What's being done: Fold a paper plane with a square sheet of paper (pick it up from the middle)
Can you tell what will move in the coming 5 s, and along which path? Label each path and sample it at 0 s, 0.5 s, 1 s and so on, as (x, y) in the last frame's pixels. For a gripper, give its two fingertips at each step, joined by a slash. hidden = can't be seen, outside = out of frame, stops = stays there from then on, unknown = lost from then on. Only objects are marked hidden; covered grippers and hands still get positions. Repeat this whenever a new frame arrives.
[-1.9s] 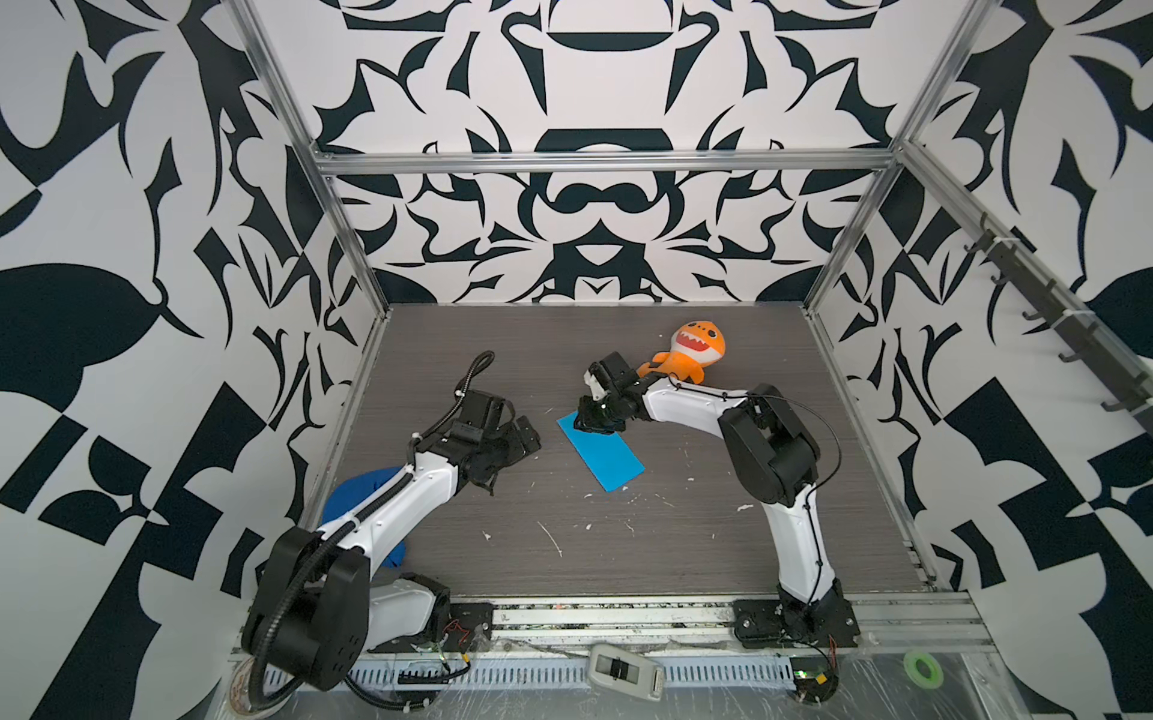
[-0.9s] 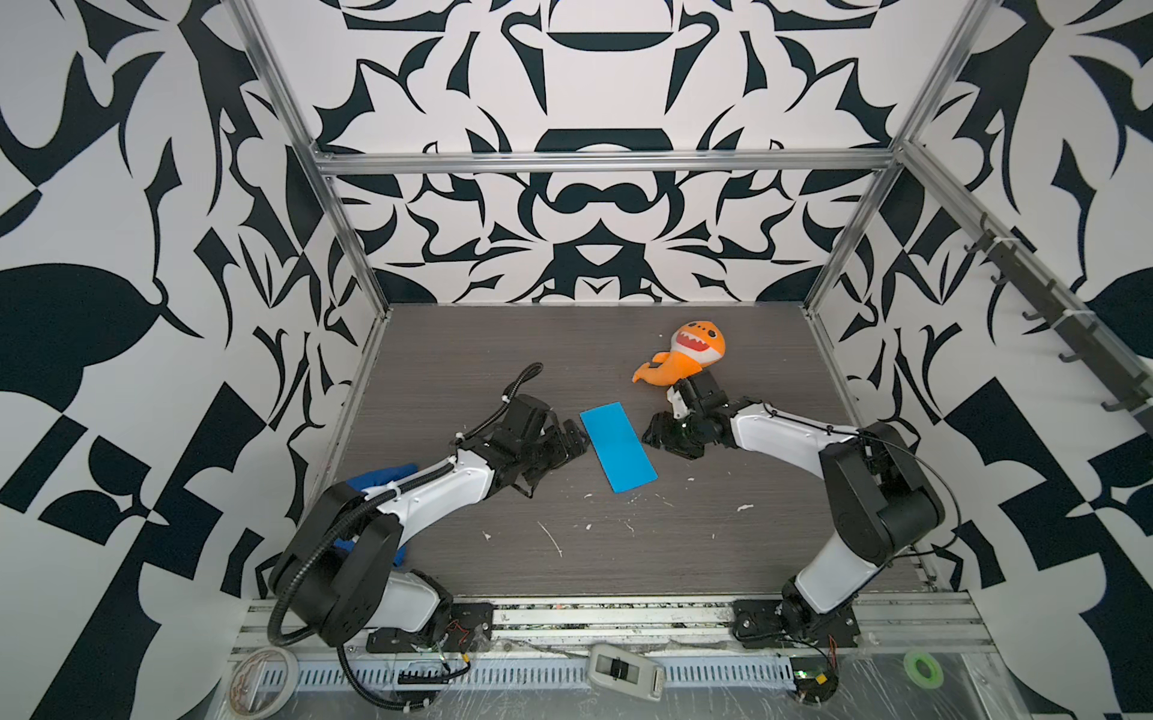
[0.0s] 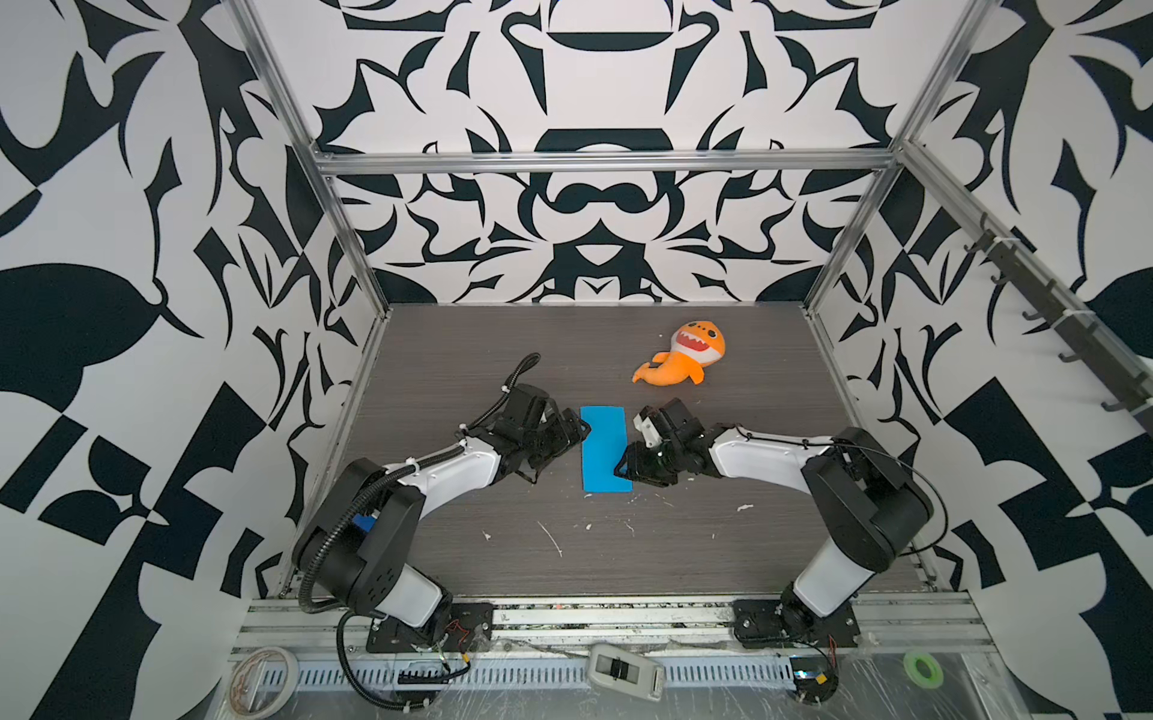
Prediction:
robot's left gripper: (562, 449)/(590, 429) (591, 441)/(605, 432) (592, 447)/(604, 440) stops
robot's right gripper: (616, 471)/(632, 475) (627, 478)/(642, 484) (625, 479)/(638, 486) (620, 479)/(631, 487) (620, 481)/(628, 488) (618, 473)/(624, 479) (616, 473)/(619, 476) (632, 488)/(632, 488) (634, 491)/(634, 491) (613, 474)/(613, 474) (608, 465)/(608, 465)

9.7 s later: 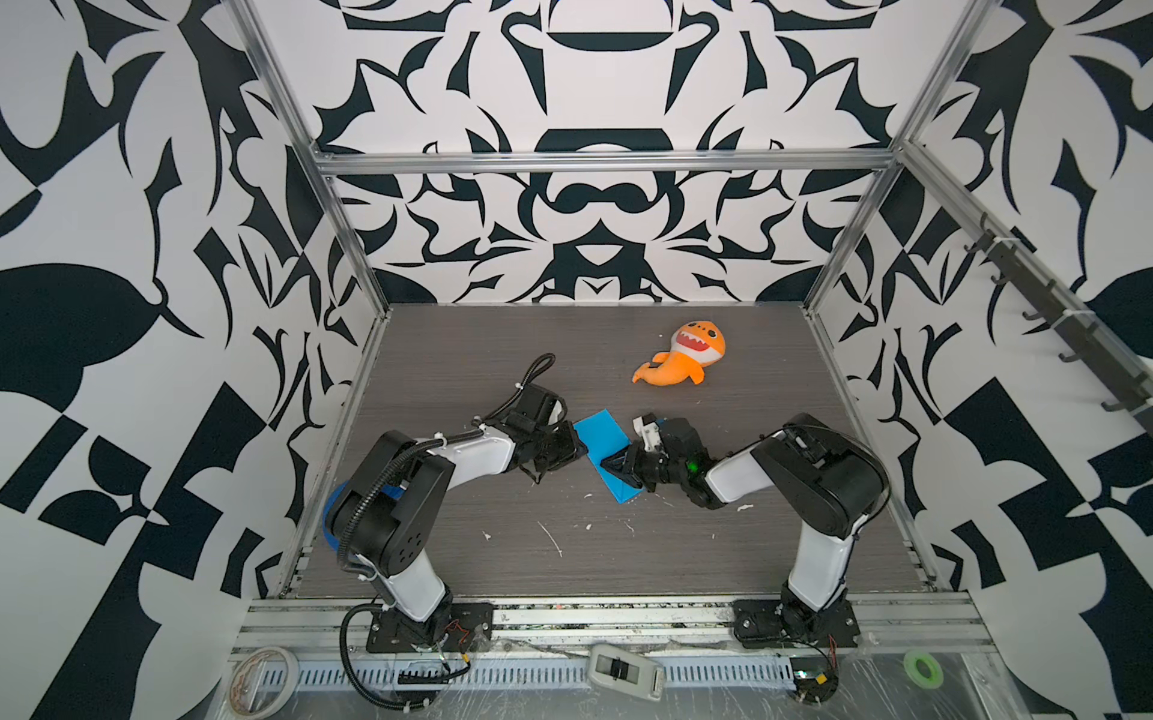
robot's left gripper: (581, 454)/(588, 451) (597, 467)/(597, 467) stops
robot's right gripper: (603, 463)/(606, 466) (606, 468)/(606, 468) (606, 468)/(606, 468) (606, 467)/(606, 467) (616, 478)/(616, 478) (619, 490)/(619, 490) (623, 470)/(635, 473) stops

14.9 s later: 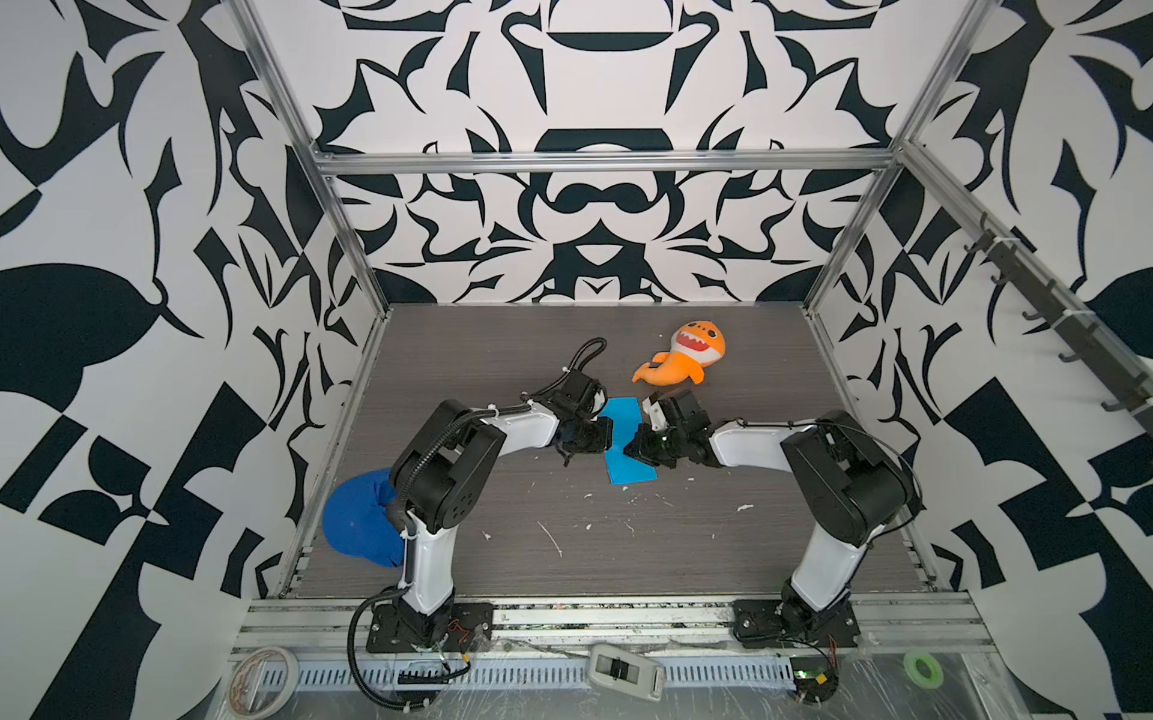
robot's left gripper: (609, 444)/(609, 444) (606, 441)/(612, 440) (609, 443)/(617, 441) (618, 471)/(621, 470) (613, 475)/(614, 474) (609, 471)/(610, 470) (616, 482)/(617, 481) stops

